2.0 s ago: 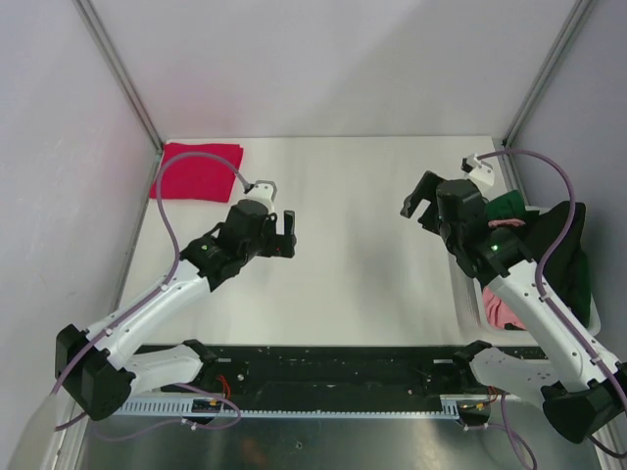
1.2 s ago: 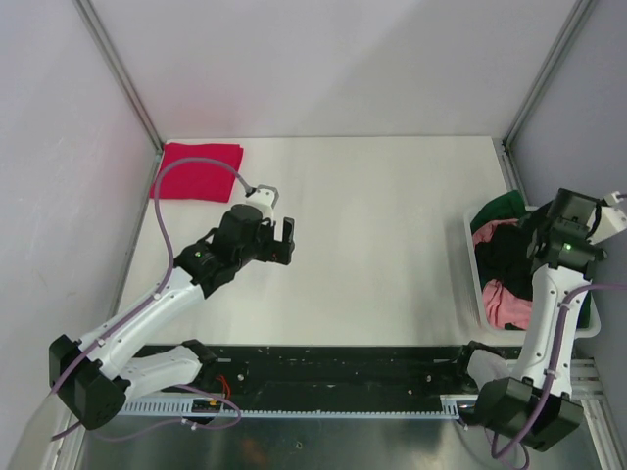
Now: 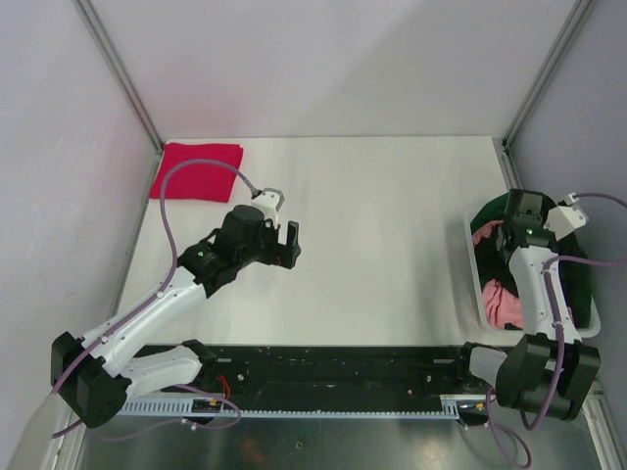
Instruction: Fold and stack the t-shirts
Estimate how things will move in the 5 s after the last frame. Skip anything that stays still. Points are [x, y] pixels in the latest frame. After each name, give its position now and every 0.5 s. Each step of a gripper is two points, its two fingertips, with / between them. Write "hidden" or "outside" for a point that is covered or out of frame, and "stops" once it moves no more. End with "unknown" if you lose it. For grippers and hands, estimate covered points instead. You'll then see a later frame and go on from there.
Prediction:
black printed t-shirt: [530, 251] [487, 217] [382, 184] [342, 209] [344, 214] [344, 214] [344, 214] [344, 214] [344, 214] [347, 212] [358, 216]
robot's left gripper: [267, 240]/[298, 249] [265, 239]/[297, 247] [257, 237]/[289, 244] [254, 239]/[286, 244] [252, 243]/[284, 244] [237, 251]/[268, 245] [231, 253]/[262, 245] [230, 255]/[261, 246] [237, 258]/[266, 249] [248, 238]/[276, 227] [254, 243]/[279, 233]
robot's right gripper: [524, 246]/[524, 246] [495, 159]/[495, 159] [370, 104]/[370, 104] [396, 182]/[419, 193] [359, 219]/[379, 223] [305, 218]/[320, 218] [287, 222]/[303, 220] [292, 222]/[301, 221] [314, 217]/[314, 217] [413, 218]/[413, 218] [468, 230]/[468, 230]

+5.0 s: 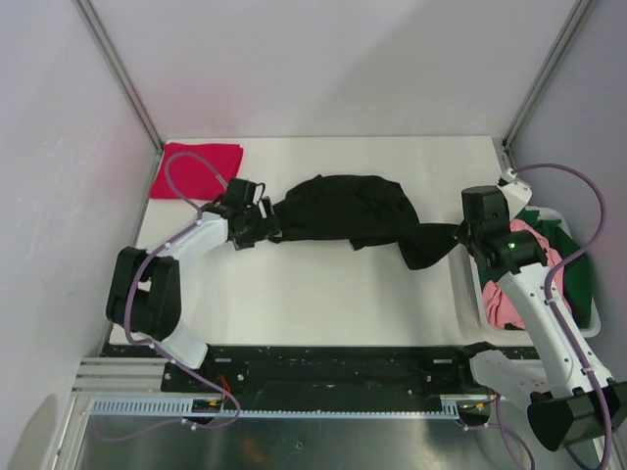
black printed t-shirt: [359, 216] [359, 216] [359, 216] [359, 216] [359, 216] [358, 213] [330, 219] [324, 243] stops
robot's left gripper: [255, 244]/[279, 234] [261, 239]/[281, 230] [265, 233]/[279, 226] [260, 228]/[277, 219] [266, 227]/[270, 225] [239, 186]/[239, 186] [195, 194]/[195, 194] [197, 237]/[197, 237] stops
robot's right gripper: [469, 230]/[469, 230] [477, 231]/[477, 231] [476, 234]/[476, 234] [475, 237]/[475, 237] [473, 238]/[473, 238] [461, 213]/[461, 213] [443, 195]/[443, 195] [384, 313]/[391, 315] [397, 279]/[412, 286] [392, 266]/[402, 271] [395, 266]/[405, 270]

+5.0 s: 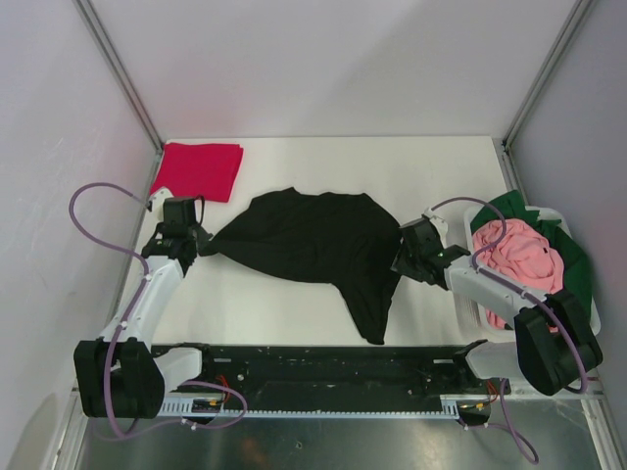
black printed t-shirt: [323, 247] [323, 247] [323, 247] [335, 216] [336, 197] [326, 181] [342, 121] [344, 139] [338, 206] [336, 233] [335, 234]
robot's left gripper: [198, 237]/[198, 237] [199, 237]/[199, 237] [199, 237]/[199, 237] [191, 196]/[191, 196] [152, 134]/[152, 134] [172, 75]/[172, 75] [182, 24]/[182, 24] [205, 160]/[205, 160] [222, 237]/[222, 237] [219, 232]/[219, 232] [220, 238]/[220, 238]
robot's right gripper: [395, 266]/[405, 270] [395, 268]/[406, 273] [394, 265]/[397, 266] [432, 182]/[432, 182] [485, 133]/[485, 133] [471, 89]/[471, 89] [492, 17]/[492, 17] [445, 182]/[445, 182] [411, 237]/[428, 248] [390, 303]/[406, 309] [384, 338]/[401, 342]

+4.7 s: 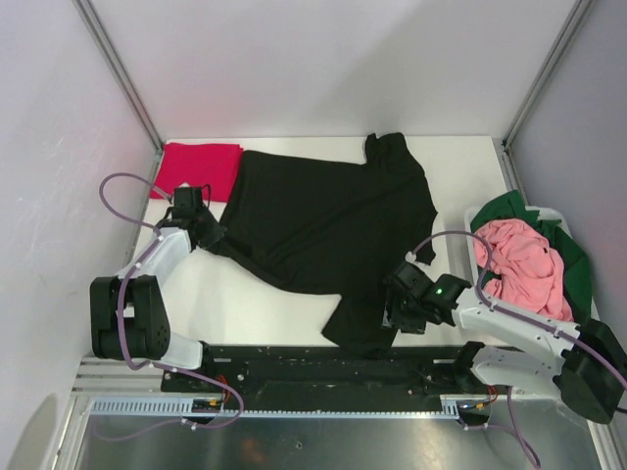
robot's left gripper: [220, 236]/[220, 236] [219, 239]/[219, 239] [209, 255]/[220, 246] [204, 271]/[210, 265] [219, 272]/[225, 268] [201, 276]/[207, 271] [188, 278]/[195, 272] [191, 280]/[198, 274] [193, 283]/[200, 277] [193, 279]/[193, 279] [195, 275]/[195, 275]
robot's right gripper: [384, 325]/[401, 329] [386, 339]/[396, 342] [410, 320]/[410, 320] [411, 329]/[411, 329] [409, 327]/[409, 327] [409, 326]/[409, 326] [409, 326]/[409, 326] [409, 326]/[409, 326] [409, 326]/[409, 326] [411, 326]/[411, 326] [412, 349]/[412, 349]

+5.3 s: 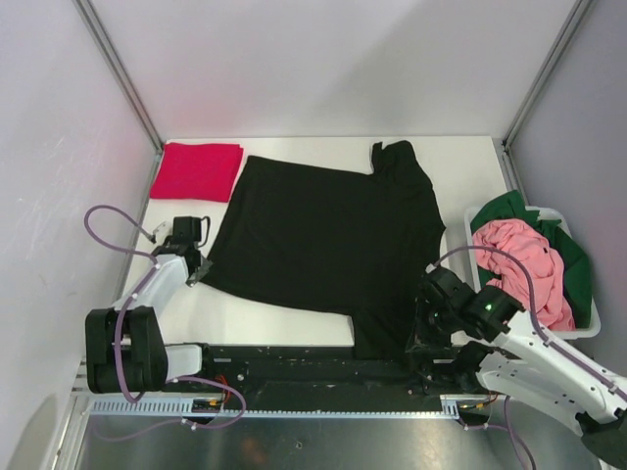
black printed t-shirt: [338, 243] [338, 234] [338, 230] [337, 226] [337, 223] [336, 221] stops
robot's left gripper: [196, 276]/[196, 276] [213, 239]/[213, 239] [221, 225]/[221, 225] [219, 224]/[219, 224] [219, 220]/[219, 220] [220, 213]/[220, 213] [222, 216]/[222, 216] [222, 216]/[222, 216] [220, 217]/[220, 217] [220, 217]/[220, 217] [213, 225]/[234, 212]
robot's right gripper: [408, 349]/[408, 349] [413, 292]/[413, 292] [416, 266]/[416, 266] [427, 263]/[427, 263] [430, 263]/[430, 263] [430, 261]/[430, 261] [426, 240]/[426, 240] [425, 244]/[425, 244] [429, 252]/[429, 252] [424, 238]/[424, 238] [415, 235]/[429, 241]

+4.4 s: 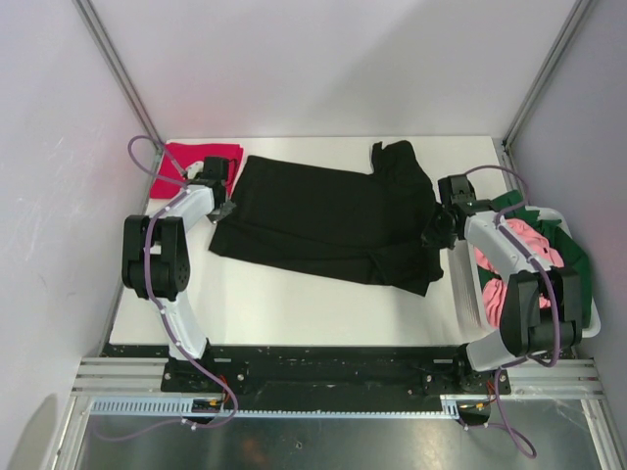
robot's left gripper: [220, 217]/[220, 217] [212, 225]/[233, 211] [269, 229]/[286, 223] [359, 261]/[374, 264] [375, 272]/[388, 275] [382, 273]/[393, 276] [382, 273]/[391, 276] [384, 276]/[392, 278] [388, 278]/[388, 278] [384, 263]/[384, 263] [384, 242]/[384, 242]
robot's right gripper: [426, 245]/[426, 245] [414, 235]/[427, 242] [423, 255]/[435, 261] [430, 257]/[441, 264] [431, 257]/[440, 262] [435, 260]/[436, 260] [431, 260]/[431, 260] [430, 260]/[430, 260] [430, 256]/[430, 256] [430, 244]/[430, 244] [426, 235]/[426, 235]

